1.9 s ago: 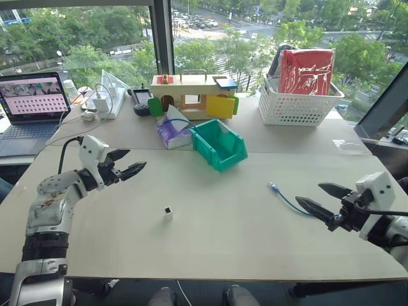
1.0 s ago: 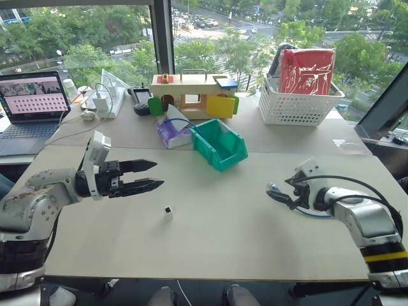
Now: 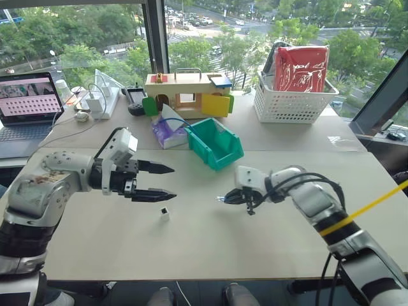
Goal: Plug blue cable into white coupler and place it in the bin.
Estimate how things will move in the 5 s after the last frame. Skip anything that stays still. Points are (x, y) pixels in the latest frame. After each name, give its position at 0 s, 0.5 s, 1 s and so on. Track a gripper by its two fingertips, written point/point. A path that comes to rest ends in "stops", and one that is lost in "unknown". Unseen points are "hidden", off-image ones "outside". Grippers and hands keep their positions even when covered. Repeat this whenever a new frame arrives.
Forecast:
blue ethernet cable: (251, 191) (250, 193) (251, 193) (251, 193) (250, 192) (242, 184) (247, 174) (248, 177) (252, 181) stops
left gripper: (175, 171)/(177, 195) (185, 178)/(187, 202) (207, 186)/(208, 208) (216, 190)/(218, 210) (222, 196)/(223, 203) (217, 191)/(218, 195) (219, 188)/(219, 192) (221, 193)/(222, 197) (224, 198)/(226, 203) (225, 200)/(227, 205) (222, 196)/(228, 207)
right gripper: (226, 196)/(224, 201) (227, 191)/(225, 202) (252, 183)/(246, 205) (270, 187)/(259, 207) (276, 184)/(263, 205) (273, 196)/(261, 212) (253, 205)/(248, 209) (236, 196)/(236, 201) (229, 188)/(232, 197) stops

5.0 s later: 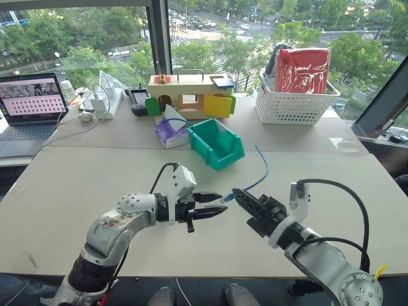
blue ethernet cable: (254, 179) (267, 147) (255, 143) (259, 145) (264, 145) (251, 150) (241, 159) (231, 167) (228, 173) (225, 174) (225, 180)
white coupler: hidden (168, 214) (168, 214) (169, 213) (174, 208) (190, 193) (198, 201) (207, 208) (211, 212) (212, 214) (215, 220)
left gripper: (222, 196)/(228, 207) (159, 157)/(176, 176) (151, 190)/(168, 210) (165, 200)/(177, 219) (177, 206)/(179, 212) (193, 192)/(195, 198) (201, 200)/(203, 205) (209, 208)/(212, 213) (213, 212)/(216, 216) (214, 213)/(217, 218) (217, 220)/(220, 225)
right gripper: (232, 189)/(234, 194) (245, 158)/(245, 163) (235, 156)/(236, 161) (239, 158)/(240, 162) (241, 158)/(243, 164) (229, 167)/(231, 173) (222, 177)/(224, 183) (216, 187)/(217, 193) (214, 194)/(216, 199) (214, 197)/(217, 202) (216, 204)/(219, 209)

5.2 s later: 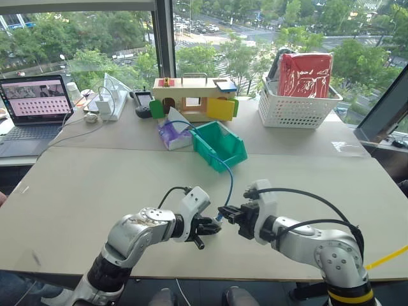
blue ethernet cable: (226, 183) (228, 186) (231, 189) (234, 190) (238, 190) (242, 190) (240, 190) (240, 190) (243, 187) (265, 149) (254, 97)
white coupler: (217, 224) (219, 227) (222, 230) (227, 230) (232, 232) (237, 233) (236, 234) (234, 235) (237, 232) (253, 191) (240, 138)
left gripper: (219, 223)/(221, 228) (221, 227)/(224, 231) (224, 229)/(226, 234) (229, 230)/(232, 235) (234, 231)/(237, 236) (239, 232)/(242, 237) (239, 230)/(243, 235) (236, 226)/(243, 233) (226, 217)/(240, 230) (203, 205)/(218, 222) (187, 173)/(204, 191)
right gripper: (218, 208)/(221, 213) (220, 211)/(222, 216) (222, 212)/(224, 218) (226, 213)/(228, 218) (231, 215)/(234, 220) (237, 216)/(240, 221) (236, 215)/(239, 220) (235, 216)/(238, 221) (239, 212)/(242, 216) (256, 173)/(259, 178) (245, 121)/(246, 126)

